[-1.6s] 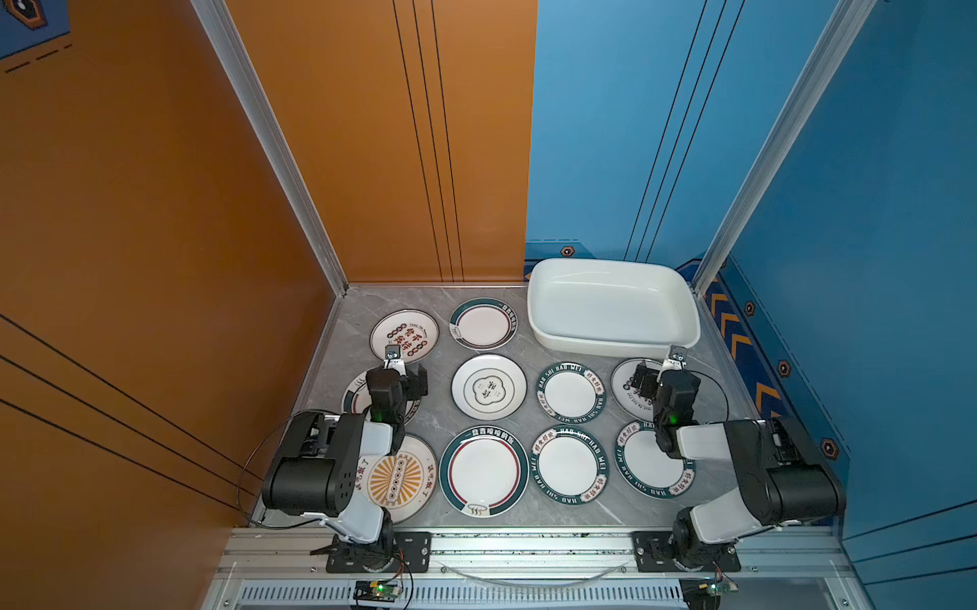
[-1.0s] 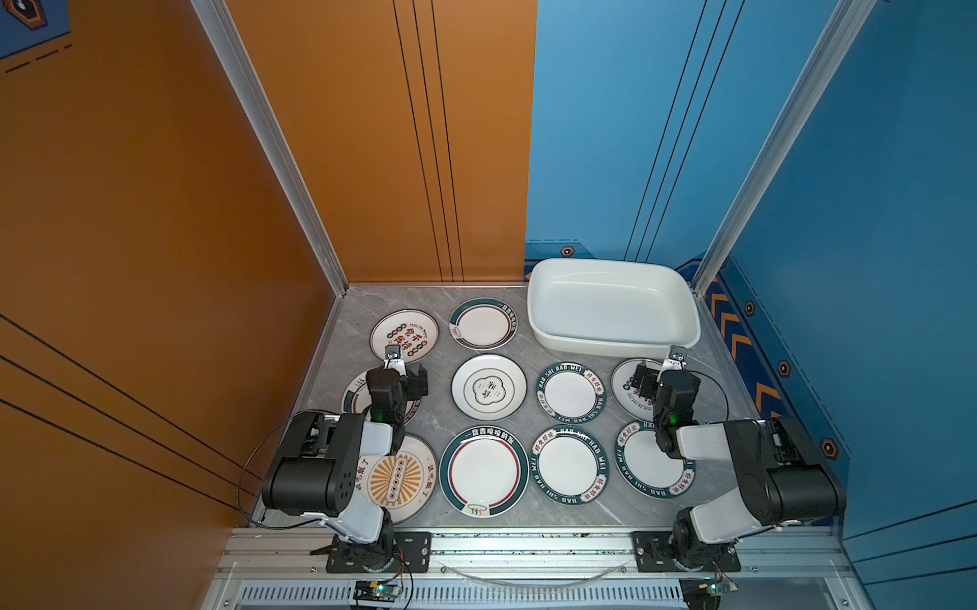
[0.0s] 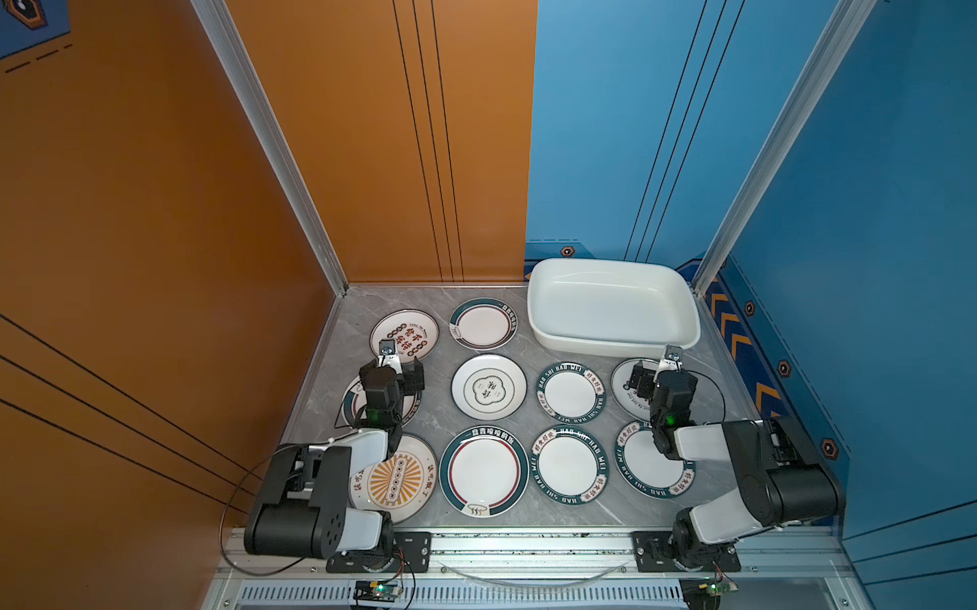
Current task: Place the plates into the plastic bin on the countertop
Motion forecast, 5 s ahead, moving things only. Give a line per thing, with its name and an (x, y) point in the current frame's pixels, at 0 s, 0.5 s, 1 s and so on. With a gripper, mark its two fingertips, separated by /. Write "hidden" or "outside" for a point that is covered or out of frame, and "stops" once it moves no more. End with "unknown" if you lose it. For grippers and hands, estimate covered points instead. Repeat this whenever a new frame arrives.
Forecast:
orange sunburst plate: (394, 477) (394, 477) (394, 477) (391, 478) (385, 479) (372, 482) stops
robot's left gripper: (377, 361)/(416, 359) (366, 339)/(406, 329) (339, 408)/(371, 378) (360, 457)/(382, 420) (349, 464)/(368, 425) (347, 458)/(364, 420) (351, 449)/(366, 412) (345, 450)/(360, 413) (342, 444)/(358, 409) (340, 438)/(356, 403) (337, 434)/(354, 402)
robot's right gripper: (641, 363)/(680, 371) (643, 360)/(682, 368) (651, 300)/(692, 311) (607, 332)/(640, 341) (604, 334)/(635, 343) (596, 343)/(627, 351) (587, 348)/(618, 355) (587, 350)/(618, 357) (587, 352)/(618, 359) stops

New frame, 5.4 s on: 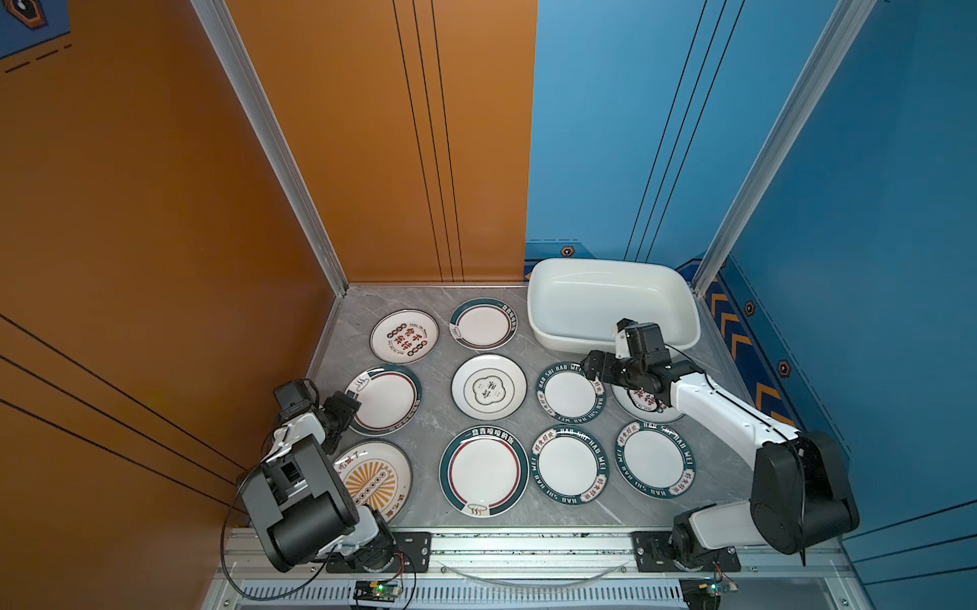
green and red rimmed plate: (382, 400) (382, 400) (385, 393) (391, 383) (398, 384) (416, 384) (453, 380) (490, 377) (510, 372) (516, 363) (525, 357)
robot's left gripper: (339, 434)/(356, 404) (344, 419)/(357, 402) (350, 413)/(356, 405) (362, 405)/(364, 402) (365, 400)/(366, 398) (380, 401)/(381, 399) (421, 390)/(422, 389) (453, 380)/(454, 378) (472, 372)/(473, 371) (478, 368)/(479, 367) (473, 364)/(486, 357)
robot's right gripper: (582, 365)/(613, 372) (584, 366)/(614, 373) (584, 366)/(613, 373) (586, 366)/(615, 374) (588, 366)/(617, 374) (567, 371)/(592, 379) (535, 368)/(555, 373) (526, 368)/(544, 374) (527, 366)/(535, 370) (535, 360)/(536, 361) (546, 351)/(547, 352)

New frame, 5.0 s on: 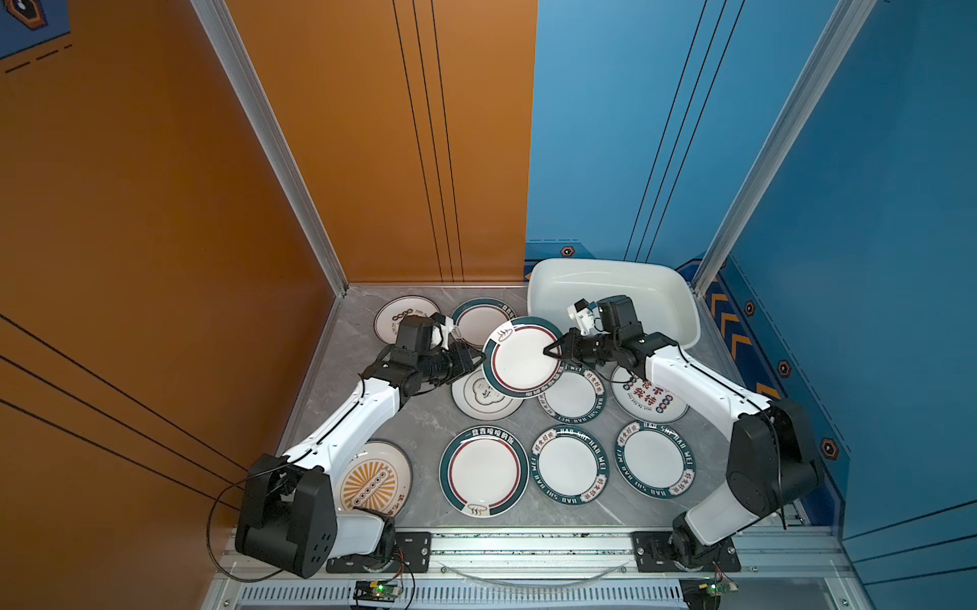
green and red rimmed plate: (525, 357) (550, 320) (576, 284) (576, 297) (576, 301) stops
robot's left gripper: (473, 364)/(486, 357) (442, 365)/(466, 349) (433, 378)/(455, 360) (431, 377)/(456, 361) (435, 382)/(461, 367) (436, 394)/(463, 379) (433, 404)/(460, 389) (435, 410)/(463, 393) (452, 401)/(467, 392) (461, 393)/(467, 389) (465, 388)/(467, 387)
robot's right gripper: (546, 351)/(547, 352) (579, 309)/(580, 310) (593, 286)/(594, 288) (594, 298)/(595, 299) (594, 303)/(595, 305) (593, 309)/(599, 316) (591, 307)/(603, 316) (626, 279)/(644, 287) (624, 329)/(640, 337) (624, 342)/(641, 350) (616, 353)/(632, 362)

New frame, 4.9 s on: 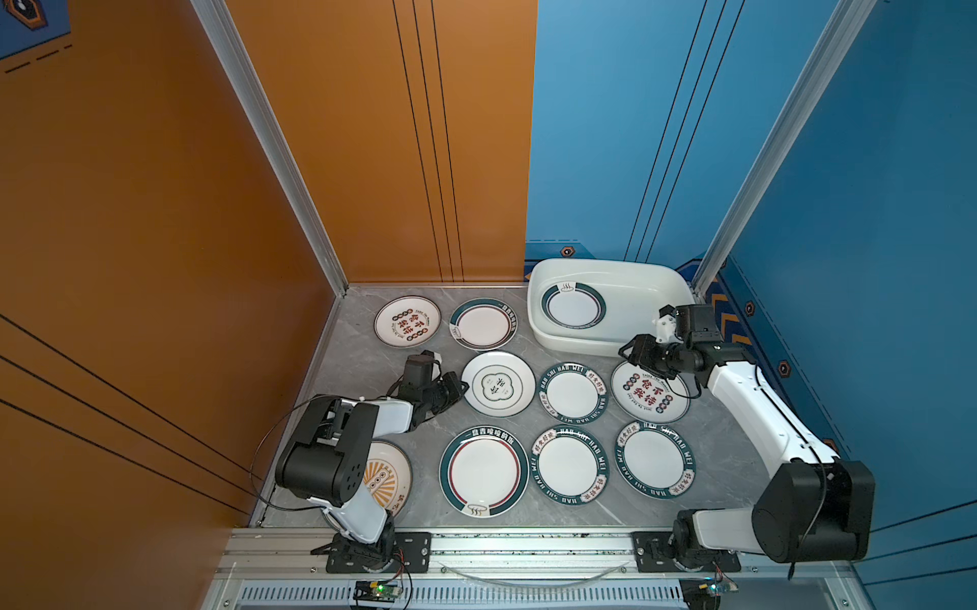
white plate with black emblem: (498, 383) (485, 390) (490, 380) (507, 373) (515, 367) (516, 366) (527, 368) (571, 306) (583, 284) (581, 294) (578, 303)
robot's left gripper: (466, 388)/(468, 387) (452, 393)/(454, 391) (455, 382)/(457, 381) (470, 374)/(472, 373) (480, 368)/(481, 367) (481, 367)/(482, 366) (468, 372)/(491, 357) (449, 381)/(472, 364) (443, 386)/(467, 368) (437, 388)/(461, 370) (435, 388)/(458, 369)
robot's right gripper: (619, 352)/(635, 360) (591, 359)/(607, 369) (555, 369)/(569, 377) (536, 364)/(548, 372) (535, 364)/(539, 367) (537, 363)/(539, 365) (546, 370)/(547, 371) (596, 304)/(598, 306) (606, 284)/(608, 285) (601, 295)/(602, 297) (596, 303)/(597, 304)

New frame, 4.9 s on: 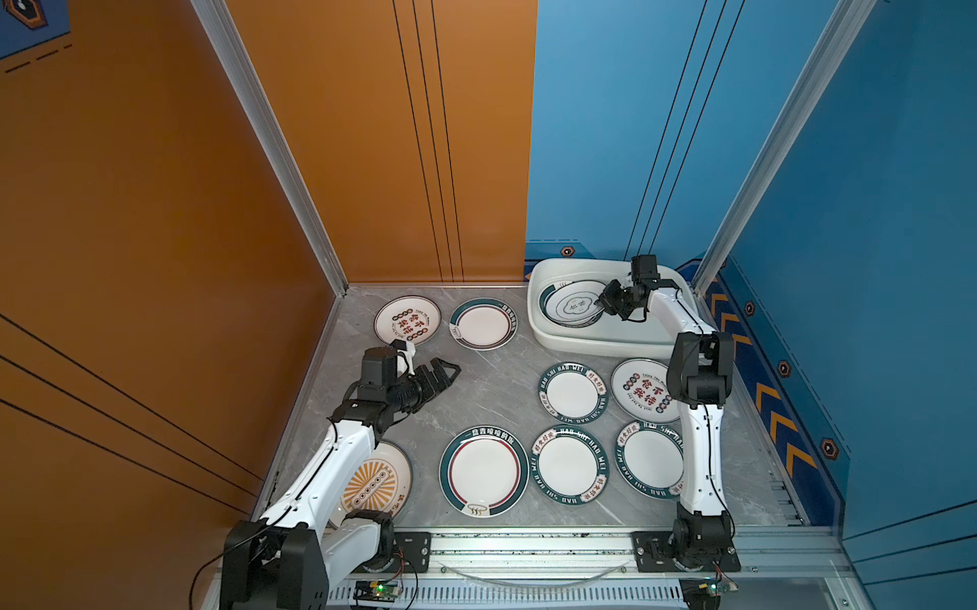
green and red rimmed plate: (482, 323) (482, 323) (482, 323) (482, 323) (482, 323) (482, 323) (482, 323) (483, 324) (484, 331) (488, 347) (501, 366)
robot's left gripper: (435, 388)/(458, 369) (435, 388)/(458, 369) (435, 389)/(458, 370) (438, 390)/(460, 368) (445, 375)/(467, 352) (455, 360)/(471, 341) (462, 346)/(470, 336) (465, 340)/(467, 338) (460, 342)/(462, 341) (456, 364)/(457, 362) (469, 372)/(470, 371)
robot's right gripper: (596, 303)/(597, 304) (595, 304)/(604, 312) (592, 305)/(604, 312) (599, 309)/(612, 316) (631, 279)/(645, 287) (627, 325)/(640, 333) (626, 341)/(639, 350) (625, 355)/(638, 364) (617, 358)/(632, 370) (584, 352)/(599, 365) (546, 363)/(560, 373)

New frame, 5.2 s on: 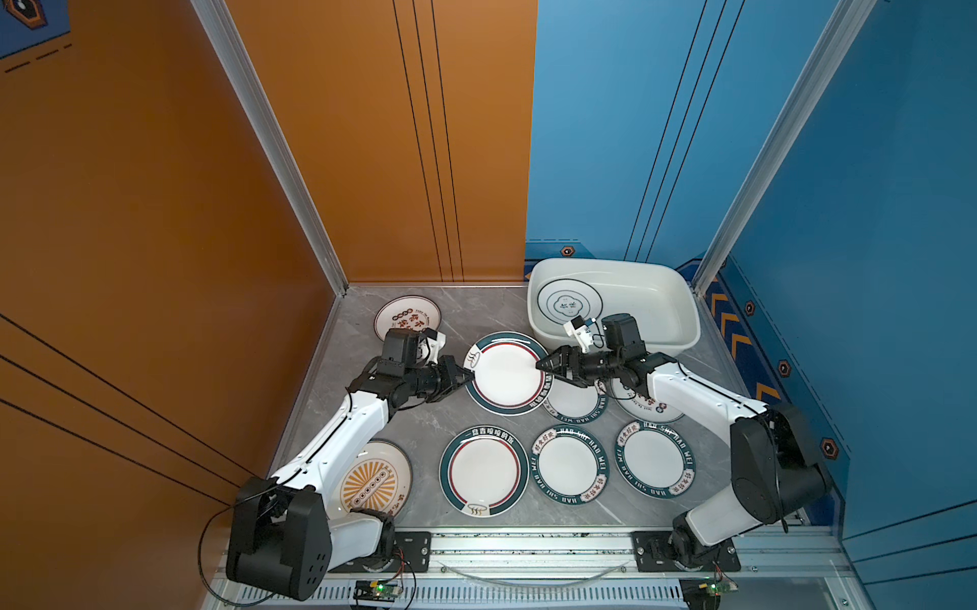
green and red rimmed plate: (508, 374) (516, 380) (521, 374) (551, 331) (589, 292) (591, 298) (584, 303) (575, 303) stops
robot's left gripper: (473, 378)/(474, 377) (480, 381)/(481, 380) (476, 383)/(485, 379) (451, 382)/(480, 369) (412, 389)/(441, 369) (404, 396)/(430, 373) (400, 400)/(426, 377) (397, 403)/(422, 380) (395, 406)/(419, 382) (394, 401)/(415, 376) (385, 382)/(401, 358)
robot's right gripper: (537, 366)/(550, 374) (536, 373)/(539, 375) (539, 379)/(540, 380) (577, 322)/(578, 323) (613, 291)/(614, 293) (610, 302)/(611, 303) (601, 305)/(603, 306) (594, 312)/(601, 318) (590, 308)/(603, 318) (596, 309)/(611, 319) (644, 296)/(659, 307)

